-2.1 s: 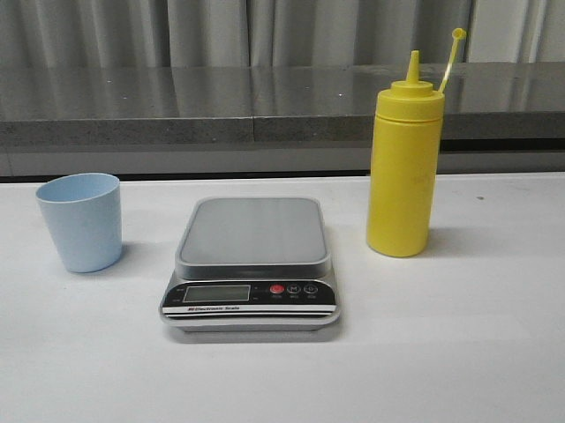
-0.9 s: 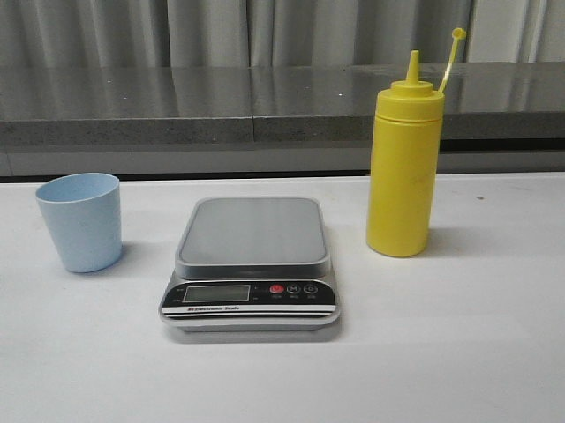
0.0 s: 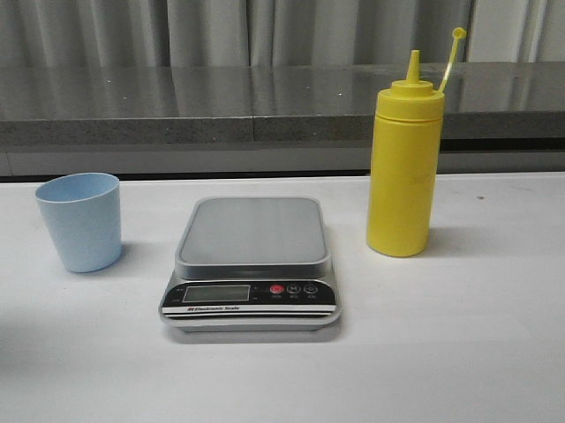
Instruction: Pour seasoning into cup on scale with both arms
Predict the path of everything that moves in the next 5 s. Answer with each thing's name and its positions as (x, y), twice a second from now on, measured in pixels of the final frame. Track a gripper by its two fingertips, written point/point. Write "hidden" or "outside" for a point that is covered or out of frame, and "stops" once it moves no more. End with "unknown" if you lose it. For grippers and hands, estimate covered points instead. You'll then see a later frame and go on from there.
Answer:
light blue cup: (82, 221) (82, 221) (82, 221) (82, 221) (120, 194) (198, 138) (233, 156) (252, 186) stops
robot's left gripper: outside outside/(39, 141) (27, 193)/(80, 190) (46, 217)/(74, 216) (61, 203)/(65, 202) (157, 110)/(161, 110) (229, 157)/(233, 157) (216, 162)/(247, 164) (202, 76)/(214, 75) (28, 27)/(29, 27) outside

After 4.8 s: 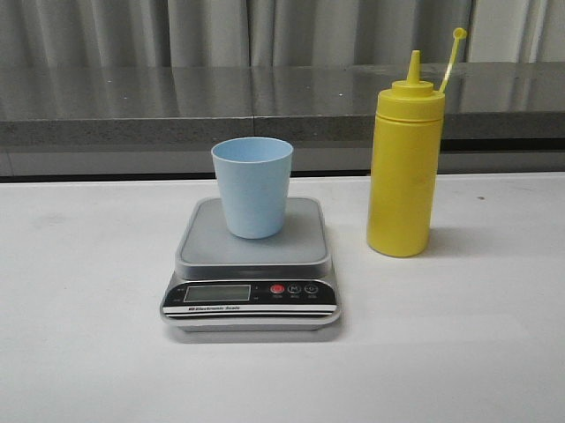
yellow squeeze bottle: (404, 165) (404, 165) (404, 165) (404, 165) (404, 165) (404, 165) (404, 165) (404, 165) (400, 165) (404, 146) (392, 129)
robot's right gripper: outside outside outside outside (470, 138)/(540, 139) (422, 162)/(483, 160) (386, 154)/(442, 151) (359, 161)/(411, 158) (361, 155)/(403, 153) (365, 150)/(407, 142) (345, 145)/(372, 115)

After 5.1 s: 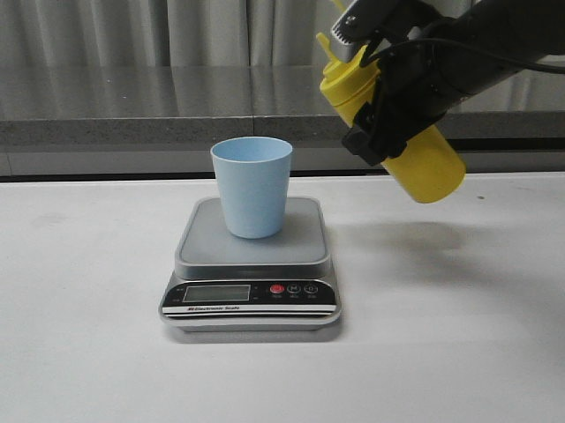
yellow squeeze bottle: (388, 126) (382, 107) (373, 100) (364, 94) (356, 113) (387, 127) (401, 146) (403, 157) (404, 162) (409, 165) (418, 168)
robot's right gripper: (349, 142)/(372, 108) (356, 141)/(349, 94) (344, 125)/(321, 79) (346, 117)/(323, 71) (324, 146)/(340, 106) (340, 135)/(376, 116) (367, 136)/(407, 126) (363, 151)/(402, 141) (357, 155)/(404, 143) (377, 132)/(429, 126) (479, 124)/(515, 124)

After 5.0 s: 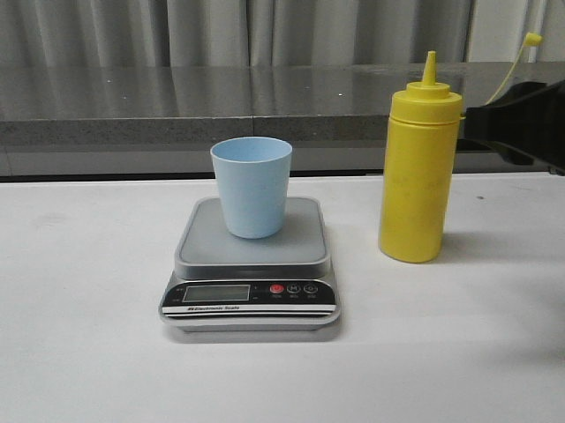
robot's right gripper: (479, 124)/(515, 124) outside outside outside outside outside outside outside outside outside outside

